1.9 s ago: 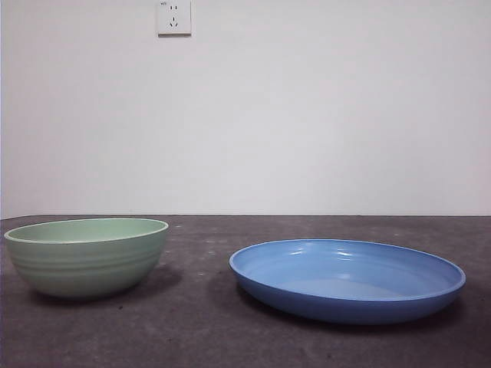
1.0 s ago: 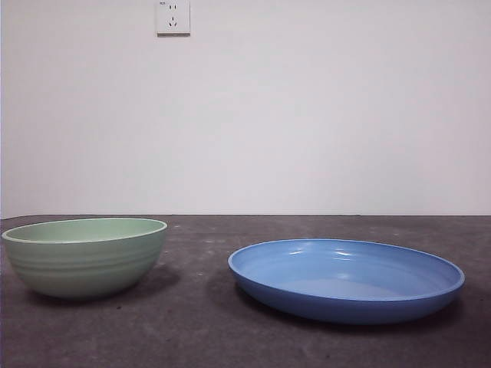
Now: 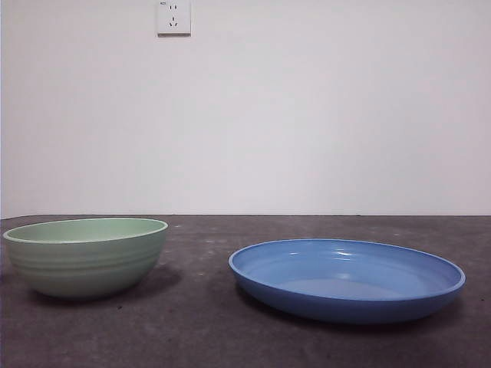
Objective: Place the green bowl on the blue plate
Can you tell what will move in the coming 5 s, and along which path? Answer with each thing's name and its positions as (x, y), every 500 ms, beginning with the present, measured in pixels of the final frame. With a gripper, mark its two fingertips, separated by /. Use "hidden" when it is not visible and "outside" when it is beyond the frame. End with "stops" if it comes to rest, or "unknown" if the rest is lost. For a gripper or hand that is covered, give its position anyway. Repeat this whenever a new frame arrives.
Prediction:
green bowl: (86, 258) (86, 258) (86, 258) (86, 258) (86, 258) (86, 258) (86, 258) (86, 258) (86, 258) (82, 256) (107, 227)
left gripper: outside outside outside outside outside outside (0, 119)/(73, 78) (2, 221)/(78, 191) (9, 256)/(66, 241) (22, 257)/(40, 253) (48, 232)/(55, 230)

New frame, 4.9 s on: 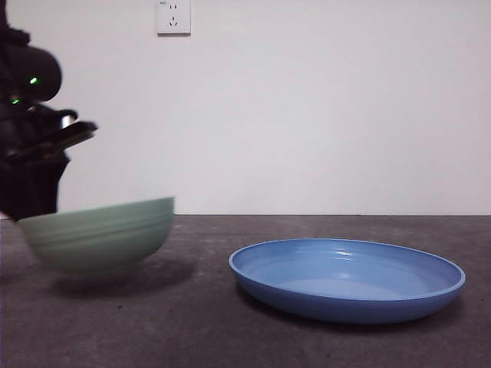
green bowl: (97, 235) (182, 172) (274, 202) (343, 231) (339, 252) (344, 255) stops
left gripper: (37, 241)/(44, 238) (125, 172)/(133, 169) (211, 199)/(219, 197) (276, 225)/(284, 224) (272, 241)/(280, 239) (269, 226)/(292, 221) (254, 184)/(318, 171) outside outside outside outside

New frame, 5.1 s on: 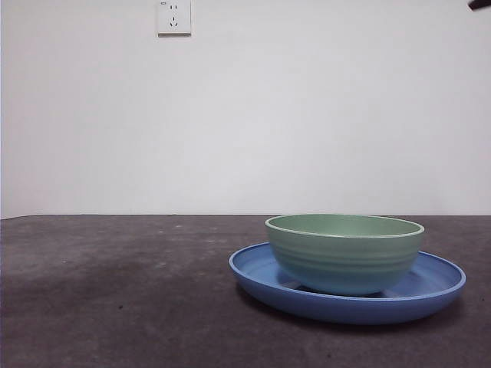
green bowl: (344, 255) (344, 255) (344, 255) (344, 255) (344, 255) (334, 218) (250, 196) (220, 232) (216, 253) stops
blue plate: (347, 281) (347, 281) (347, 281) (347, 281) (347, 281) (336, 241) (247, 220) (217, 257) (213, 279) stops
right gripper: outside (422, 49)/(484, 121) (417, 166)/(458, 203) (413, 224)/(441, 246) (420, 267)/(431, 275) (409, 235)/(415, 239) (330, 214)/(336, 218) (301, 241)/(314, 247) (307, 226)/(334, 244) (343, 53)/(398, 94) (410, 3)/(472, 25)

